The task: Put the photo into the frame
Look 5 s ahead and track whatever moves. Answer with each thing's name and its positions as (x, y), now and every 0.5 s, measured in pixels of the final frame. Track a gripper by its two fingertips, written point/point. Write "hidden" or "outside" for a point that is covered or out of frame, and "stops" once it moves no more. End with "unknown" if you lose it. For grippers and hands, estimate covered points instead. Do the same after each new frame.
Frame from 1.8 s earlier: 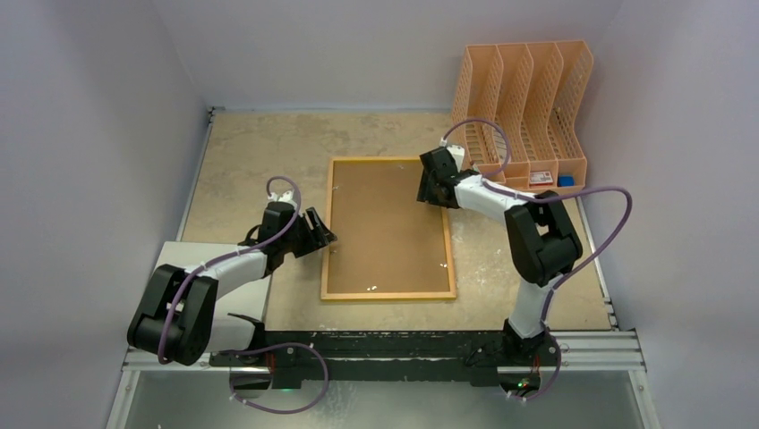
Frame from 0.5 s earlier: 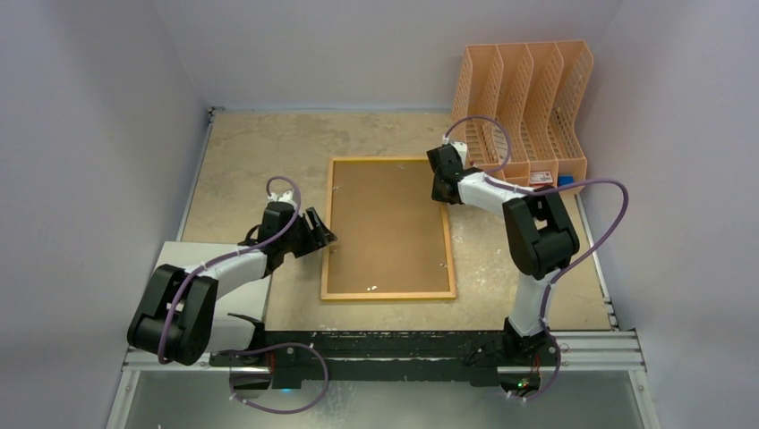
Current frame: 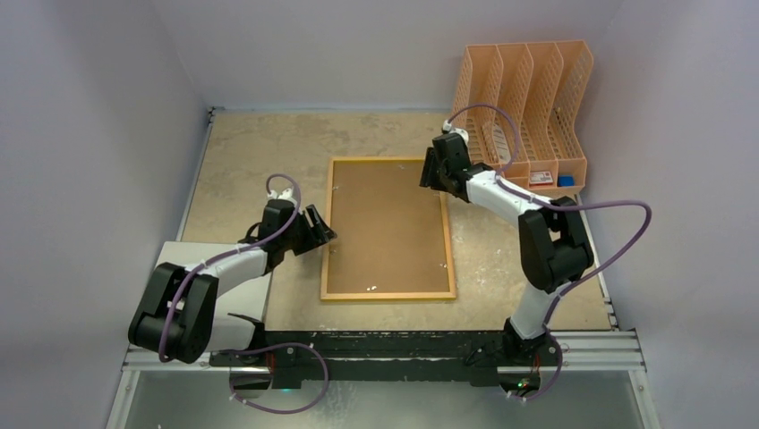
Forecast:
robot's left gripper: (318, 241)/(334, 234) (319, 226)/(334, 219) (321, 229)/(332, 224) (324, 236)/(333, 232) (324, 235)/(330, 233) (324, 236)/(330, 234) (325, 238)/(331, 236) (326, 238)/(331, 236) (325, 239)/(332, 236) (319, 237)/(333, 232) (317, 256)/(333, 250)
robot's right gripper: (423, 180)/(439, 183) (395, 172)/(402, 175) (387, 157)/(394, 161) (388, 164)/(396, 168) (395, 164)/(401, 168) (398, 162)/(402, 164) (398, 158)/(401, 160) (392, 157)/(396, 159) (391, 155)/(396, 158) (413, 140)/(427, 144) (443, 219)/(467, 227)

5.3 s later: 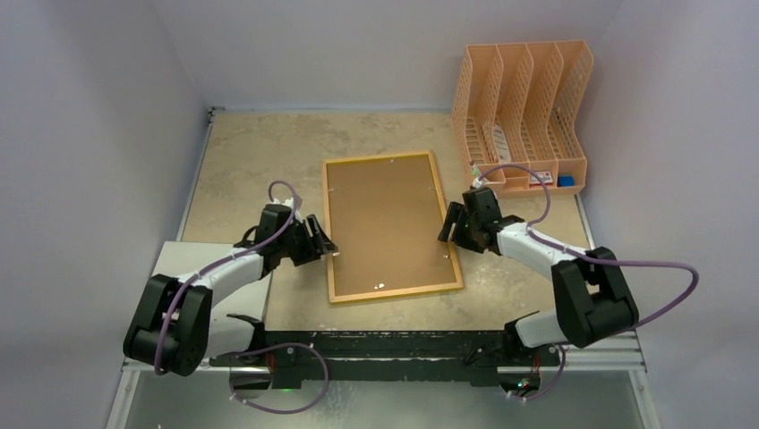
yellow wooden picture frame: (390, 225) (389, 218) (376, 216) stops
robot's left gripper: (320, 255)/(336, 248) (326, 237)/(341, 230) (311, 218)/(328, 209) (285, 221)/(305, 209) (299, 260)/(316, 249) (299, 260)/(314, 251) (300, 260)/(314, 251) (301, 258)/(314, 250) (298, 261)/(315, 251) (293, 271)/(313, 258) (300, 271)/(314, 262)
robot's right gripper: (440, 237)/(461, 244) (437, 239)/(447, 243) (414, 249)/(429, 252) (414, 240)/(431, 242) (356, 247)/(364, 246) (345, 266)/(351, 264) (343, 269)/(347, 268) (339, 272)/(342, 271) (341, 263)/(346, 262) (357, 236)/(365, 235) (336, 263)/(340, 262)

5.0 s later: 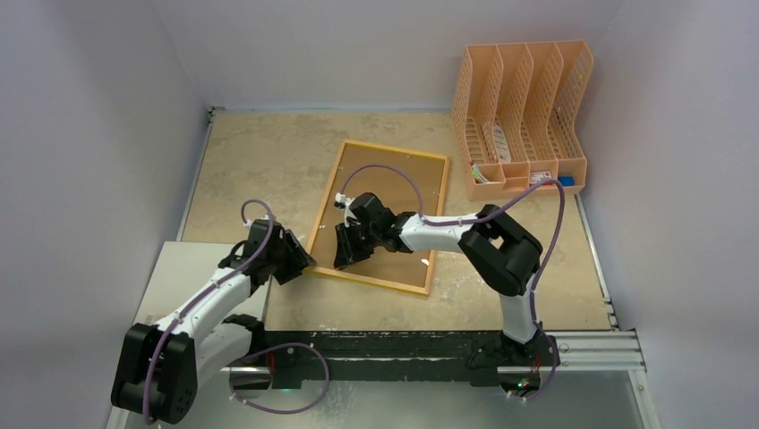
yellow wooden picture frame: (378, 217) (378, 217) (378, 217) (378, 216) (377, 214) (378, 214) (380, 214) (380, 212) (370, 213) (361, 221) (358, 235)
robot's left gripper: (301, 271)/(314, 262) (300, 271)/(313, 262) (300, 270)/(312, 262) (299, 265)/(314, 254) (289, 261)/(311, 248) (302, 274)/(321, 260) (308, 272)/(326, 256) (301, 254)/(319, 237) (277, 222)/(296, 204) (270, 211)/(289, 195) (278, 200)/(294, 185)
robot's right gripper: (336, 265)/(339, 263) (337, 268)/(339, 267) (338, 268)/(341, 267) (351, 213)/(364, 212) (382, 139)/(412, 136) (402, 137)/(430, 132) (401, 146)/(426, 140) (399, 153)/(422, 150) (398, 162)/(421, 160) (404, 196)/(427, 193) (414, 238)/(433, 234)

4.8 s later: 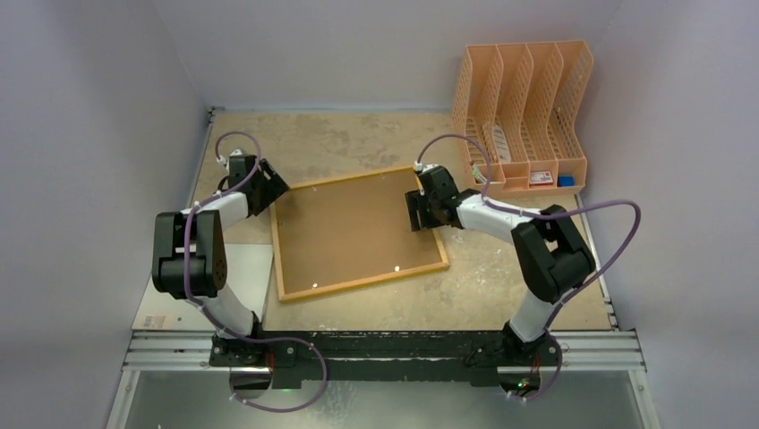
yellow wooden picture frame: (357, 232) (359, 241) (360, 243) (363, 247) (369, 251) stops
robot's left gripper: (273, 203)/(291, 188) (280, 202)/(297, 188) (282, 203)/(298, 189) (285, 205)/(301, 190) (291, 209)/(308, 195) (287, 207)/(305, 193) (284, 214)/(303, 201) (285, 220)/(303, 207) stops
robot's right gripper: (410, 226)/(430, 222) (419, 243)/(436, 240) (422, 248)/(438, 245) (421, 254)/(443, 251) (426, 257)/(452, 256) (432, 255)/(458, 258) (439, 269)/(454, 272) (447, 257)/(459, 260) stops

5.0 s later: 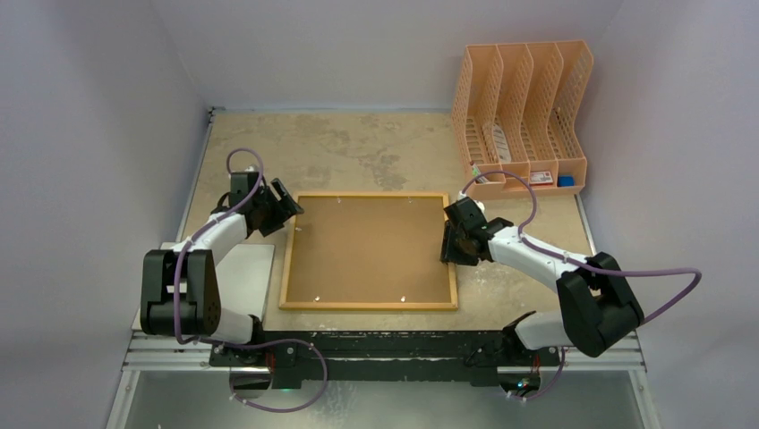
yellow wooden picture frame: (369, 251) (369, 251) (369, 251) (369, 251) (369, 251) (369, 251) (369, 251) (366, 251) (364, 233) (362, 217) (358, 215)
robot's left gripper: (283, 224)/(302, 210) (282, 246)/(297, 235) (284, 247)/(288, 244) (283, 247)/(289, 243) (272, 236)/(285, 228) (260, 224)/(275, 214) (259, 225)/(275, 214) (259, 225)/(276, 214) (252, 229)/(273, 215) (272, 242)/(290, 227) (290, 241)/(303, 227)
robot's right gripper: (444, 258)/(457, 260) (441, 261)/(453, 262) (445, 262)/(451, 263) (441, 260)/(456, 263) (406, 254)/(424, 248) (357, 313)/(364, 295) (362, 308)/(366, 295) (362, 307)/(363, 303) (344, 280)/(345, 277) (322, 256)/(324, 254) (320, 251)/(322, 249)

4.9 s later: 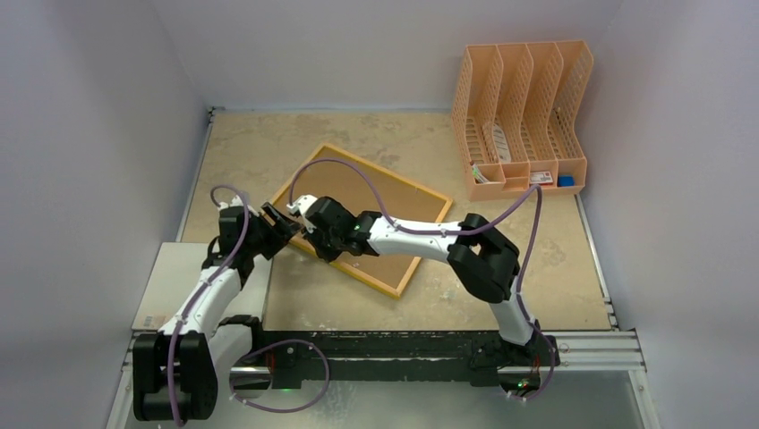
yellow wooden picture frame: (358, 216) (355, 213) (353, 208) (351, 203) (349, 199) (349, 199) (349, 198) (342, 197) (333, 184) (350, 177) (366, 171)
robot's left gripper: (287, 239)/(301, 225) (296, 238)/(307, 224) (297, 231)/(302, 223) (294, 225)/(297, 218) (290, 206)/(294, 198) (291, 207)/(294, 199) (291, 206)/(295, 198) (260, 178)/(279, 159) (206, 160)/(235, 139) (236, 181)/(262, 163) (266, 207)/(288, 190)
robot's right gripper: (320, 252)/(322, 249) (316, 244)/(318, 242) (312, 241)/(314, 239) (305, 228)/(325, 209) (306, 252)/(323, 226) (323, 253)/(333, 232) (333, 238)/(336, 232) (328, 232)/(332, 225) (329, 192)/(333, 185) (351, 142)/(358, 137) (407, 117)/(412, 117)

